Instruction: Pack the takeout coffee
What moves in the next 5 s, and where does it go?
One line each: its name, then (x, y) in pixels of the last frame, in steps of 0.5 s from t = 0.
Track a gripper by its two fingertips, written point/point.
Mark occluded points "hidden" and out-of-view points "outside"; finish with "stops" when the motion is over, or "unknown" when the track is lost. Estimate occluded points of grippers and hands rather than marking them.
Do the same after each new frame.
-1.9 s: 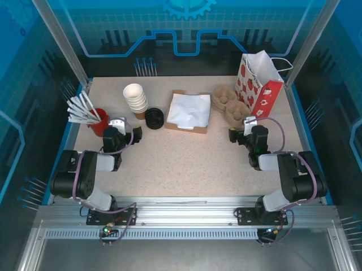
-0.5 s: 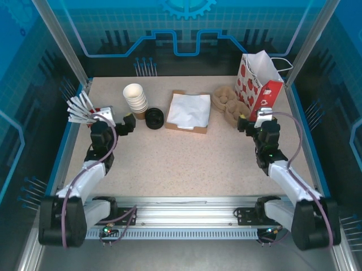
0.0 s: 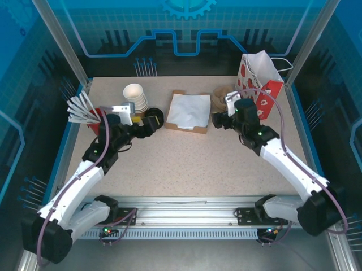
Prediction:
white paper cup: (135, 96) (135, 96) (135, 96) (135, 96) (135, 96) (134, 95) (130, 82) (157, 109) (183, 147) (187, 154) (186, 154)
robot's left gripper: (140, 118)/(156, 118) (142, 114)/(158, 114) (113, 94)/(125, 90) (120, 94)/(125, 92) (123, 93)/(125, 92) (123, 93)/(124, 92) (119, 82)/(120, 81) (143, 98)/(144, 98) (177, 147)/(178, 147) (175, 147)/(180, 148) (160, 128)/(173, 130)
robot's right gripper: (216, 113)/(235, 107) (202, 117)/(217, 108) (173, 121)/(186, 111) (168, 126)/(181, 115) (167, 132)/(179, 121) (167, 133)/(179, 121) (169, 133)/(181, 122) (197, 124)/(212, 113) (215, 135)/(231, 128) (215, 137)/(230, 130) (209, 125)/(225, 118)

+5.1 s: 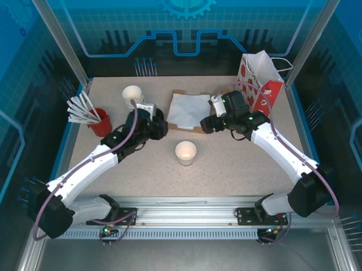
black plastic lid: (154, 117) (154, 117) (154, 117) (154, 117) (154, 117) (155, 117) (154, 111) (162, 108) (169, 105) (176, 102) (177, 103)
robot's left gripper: (152, 123)/(165, 124) (137, 124)/(147, 123) (142, 119)/(149, 119) (144, 117)/(149, 117) (144, 117)/(148, 117) (145, 117)/(148, 117) (144, 112)/(146, 112) (158, 104)/(160, 104) (171, 105)/(171, 105) (176, 104)/(176, 104) (180, 105)/(180, 104)
robot's right gripper: (204, 123)/(219, 117) (186, 128)/(199, 119) (185, 128)/(198, 120) (184, 129)/(198, 120) (184, 130)/(198, 121) (184, 130)/(198, 121) (184, 130)/(198, 122) (202, 112)/(216, 104) (185, 112)/(190, 98) (185, 112)/(186, 94) (180, 114)/(181, 96)

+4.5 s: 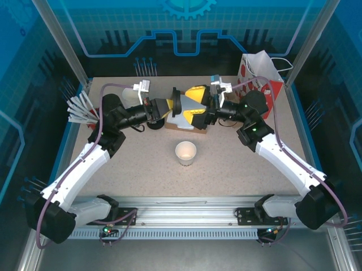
black plastic lid: (176, 102) (177, 103) (177, 103) (177, 103) (177, 103) (176, 103) (185, 109) (192, 135) (187, 149) stops
robot's left gripper: (176, 104)/(176, 104) (180, 104)/(180, 104) (180, 105)/(180, 105) (180, 106)/(180, 105) (181, 106)/(181, 105) (181, 106)/(181, 105) (174, 111)/(175, 107) (146, 124)/(157, 121) (141, 127)/(153, 125) stops
robot's right gripper: (185, 112)/(186, 94) (180, 114)/(181, 97) (180, 109)/(181, 96) (179, 110)/(180, 96) (178, 111)/(180, 96) (178, 108)/(180, 97) (190, 105)/(196, 98) (188, 140)/(199, 133) (182, 150)/(192, 141) (182, 153)/(191, 144) (180, 152)/(189, 143)

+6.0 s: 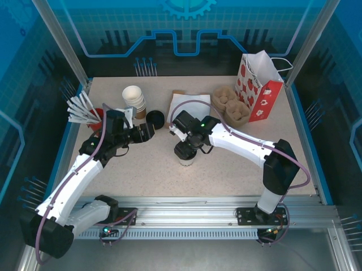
black plastic lid: (186, 151) (187, 150) (186, 152) (187, 153) (188, 155) stops
robot's left gripper: (140, 130)/(152, 128) (140, 131)/(152, 129) (141, 132)/(153, 130) (141, 135)/(153, 133) (142, 137)/(154, 135) (142, 137)/(154, 136) (144, 138)/(156, 137) (146, 139)/(158, 138) (153, 142)/(165, 141) (173, 153)/(185, 152) (177, 152)/(186, 152)
robot's right gripper: (181, 153)/(190, 144) (182, 153)/(191, 144) (182, 156)/(191, 147) (182, 155)/(190, 147) (183, 159)/(193, 148) (183, 159)/(194, 148) (185, 160)/(195, 150) (184, 160)/(196, 148) (188, 156)/(201, 144) (196, 157)/(207, 152) (196, 156)/(203, 154)

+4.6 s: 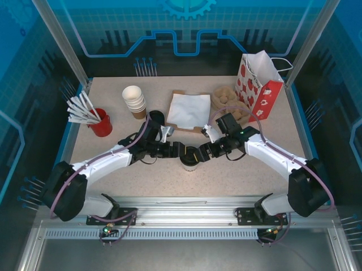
white paper cup: (190, 159) (190, 158) (190, 158) (190, 158) (189, 158) (178, 161) (172, 162) stops
black plastic lid: (190, 156) (190, 155) (190, 155) (190, 155) (189, 155) (178, 158) (172, 159) stops
robot's left gripper: (175, 152)/(185, 152) (177, 152)/(185, 152) (177, 152)/(186, 151) (173, 144)/(184, 143) (167, 141)/(179, 139) (160, 138)/(171, 136) (150, 137)/(162, 134) (156, 131)/(167, 128) (165, 130)/(176, 128) stops
robot's right gripper: (196, 157)/(206, 153) (196, 156)/(202, 154) (195, 155)/(203, 153) (195, 153)/(205, 153) (193, 154)/(199, 154) (184, 158)/(191, 158) (171, 155)/(179, 154) (206, 121)/(219, 115) (224, 108)/(235, 103) (228, 102)/(236, 99) (229, 103)/(236, 100)

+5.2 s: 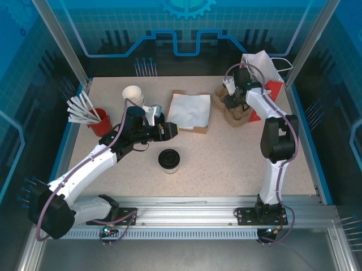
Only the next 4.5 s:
brown pulp cup carrier: (232, 104) (232, 104) (232, 104) (234, 102) (226, 102) (211, 147) (205, 157) (204, 158) (203, 159) (200, 161)
robot's left gripper: (168, 130)/(178, 129) (168, 130)/(179, 129) (168, 130)/(179, 129) (168, 130)/(179, 129) (166, 131)/(177, 130) (151, 130)/(163, 128) stops
robot's right gripper: (228, 104)/(235, 101) (228, 105)/(235, 101) (229, 104)/(234, 102) (230, 101)/(235, 99) (222, 102)/(227, 99) (206, 152)/(211, 149) (202, 157)/(207, 154) (200, 159)/(205, 155) (199, 159)/(205, 156) (196, 162)/(203, 157)

